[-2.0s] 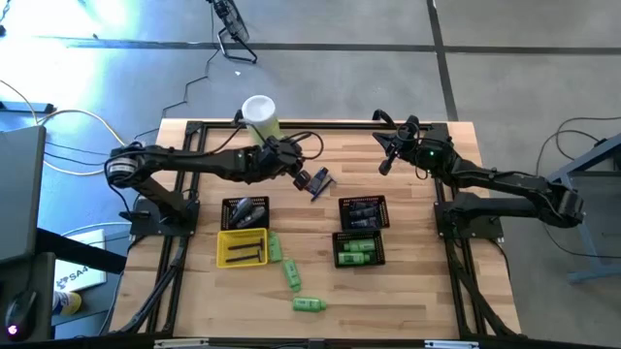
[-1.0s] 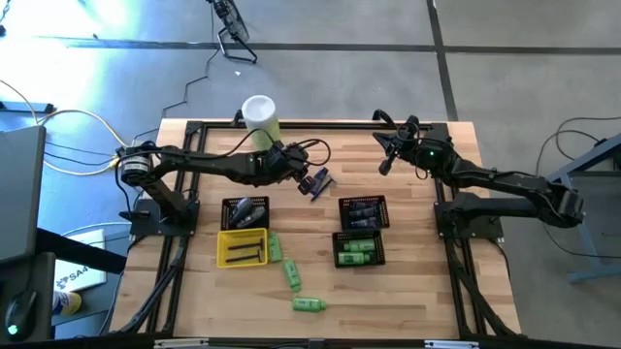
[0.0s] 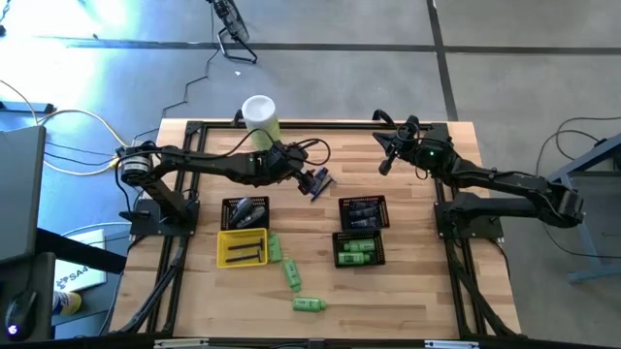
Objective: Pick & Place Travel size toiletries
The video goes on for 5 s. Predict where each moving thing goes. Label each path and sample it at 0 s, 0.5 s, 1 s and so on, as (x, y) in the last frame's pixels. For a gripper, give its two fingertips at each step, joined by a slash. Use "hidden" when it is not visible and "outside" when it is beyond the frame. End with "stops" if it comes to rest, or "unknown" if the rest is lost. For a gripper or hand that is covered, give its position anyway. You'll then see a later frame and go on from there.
robot's left gripper: (301, 154)/(315, 169) (301, 154)/(315, 170) (303, 158)/(318, 174) (306, 162)/(321, 175) (309, 170)/(323, 182) (312, 171)/(326, 183) stops

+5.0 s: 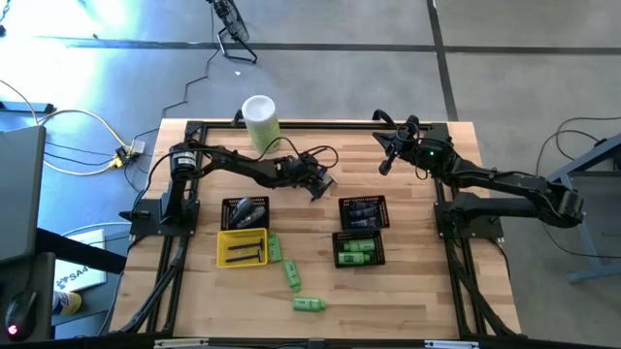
robot's left gripper: (312, 174)/(321, 182) (313, 175)/(321, 182) (313, 175)/(321, 182) (313, 175)/(321, 182) (313, 175)/(321, 182) (315, 160)/(323, 167) (310, 163)/(319, 170) (311, 165)/(322, 175) (311, 169)/(322, 178) (313, 173)/(324, 183) (308, 168)/(320, 178)

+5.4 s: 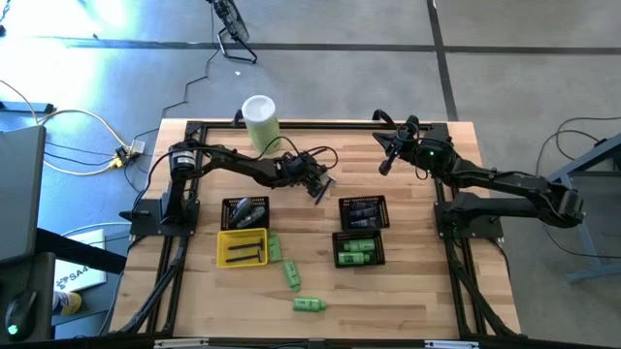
dark blue toiletry tube: (318, 180) (318, 180) (318, 180) (318, 176) (318, 172) (315, 160) (307, 152) (302, 164) (299, 172) (297, 179) (295, 185)
robot's left gripper: (306, 166)/(318, 178) (308, 169)/(318, 179) (309, 170)/(316, 178) (310, 171)/(316, 177) (310, 169)/(316, 175) (316, 150)/(321, 157) (309, 149)/(311, 154) (303, 163)/(303, 168) (301, 172)/(301, 177) (298, 177)/(298, 181) (297, 185)/(297, 189)
robot's right gripper: (372, 133)/(372, 133) (372, 133)/(372, 133) (372, 133)/(372, 133) (372, 133)/(372, 133) (372, 133)/(372, 133) (372, 133)/(372, 133) (366, 140)/(366, 140) (352, 165)/(352, 165) (339, 168)/(340, 163) (327, 178)/(330, 161) (308, 191)/(309, 172)

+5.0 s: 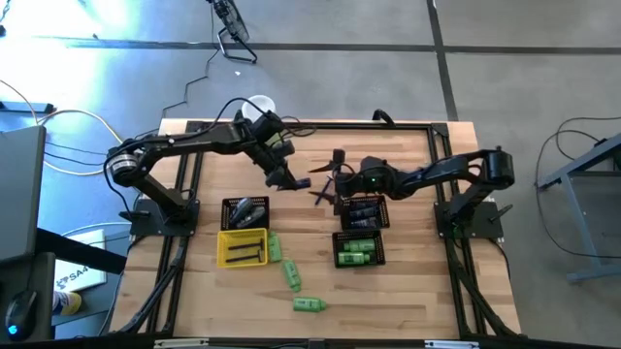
dark blue toiletry tube: (295, 185) (296, 187) (296, 192) (297, 192) (297, 192) (297, 192) (297, 191) (299, 190) (300, 188) (327, 182) (355, 187)
robot's left gripper: (297, 185)/(297, 189) (297, 187)/(297, 191) (297, 191)/(297, 195) (298, 191)/(298, 196) (298, 191)/(298, 196) (298, 191)/(298, 196) (298, 190)/(298, 195) (299, 188)/(299, 194) (308, 175)/(307, 184) (316, 155)/(315, 166) (315, 153)/(315, 164)
robot's right gripper: (308, 191)/(309, 172) (308, 196)/(306, 179) (308, 197)/(306, 180) (308, 201)/(306, 184) (308, 198)/(306, 185) (308, 196)/(306, 187) (308, 196)/(307, 187) (308, 196)/(307, 187) (311, 191)/(311, 183) (336, 184)/(336, 175) (367, 189)/(368, 181)

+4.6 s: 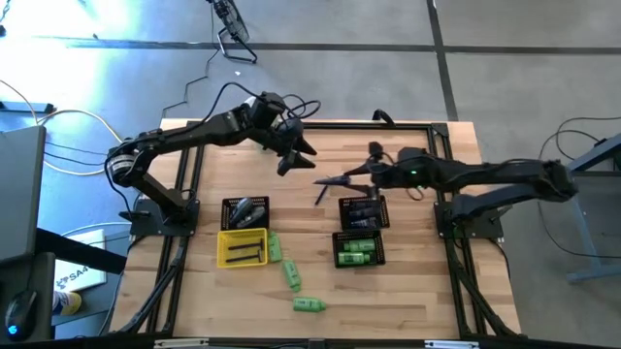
dark blue toiletry tube: (333, 181) (360, 189) (362, 198) (364, 207) stops
robot's left gripper: (316, 154)/(315, 165) (315, 153)/(315, 164) (315, 153)/(314, 165) (314, 151)/(315, 163) (313, 152)/(314, 163) (313, 152)/(314, 164) (313, 152)/(314, 164) (313, 151)/(314, 162) (309, 155)/(311, 167) (309, 170)/(315, 182) (307, 175)/(314, 186)
robot's right gripper: (343, 184)/(343, 175) (369, 192)/(369, 183) (367, 203)/(368, 196) (369, 209)/(370, 203) (369, 208)/(371, 200) (366, 207)/(368, 198) (358, 180)/(362, 168) (359, 166)/(360, 164) (364, 162)/(364, 162) (367, 157)/(367, 157) (367, 157)/(367, 157)

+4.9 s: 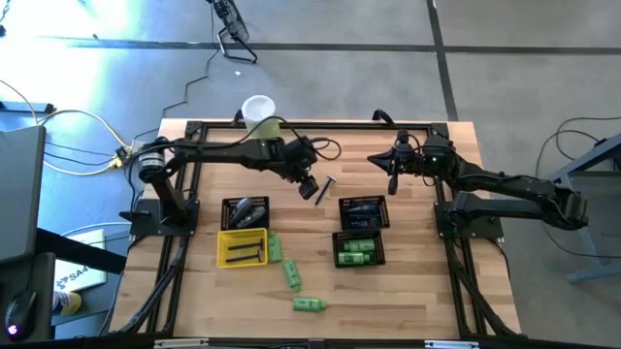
robot's left gripper: (307, 174)/(315, 184) (305, 178)/(314, 189) (313, 183)/(322, 194) (314, 184)/(323, 194) (314, 187)/(322, 198) (315, 189)/(323, 199) (316, 191)/(322, 198) (317, 192)/(320, 196) (318, 193)/(320, 195) (319, 192)/(320, 194) (321, 182)/(323, 183)

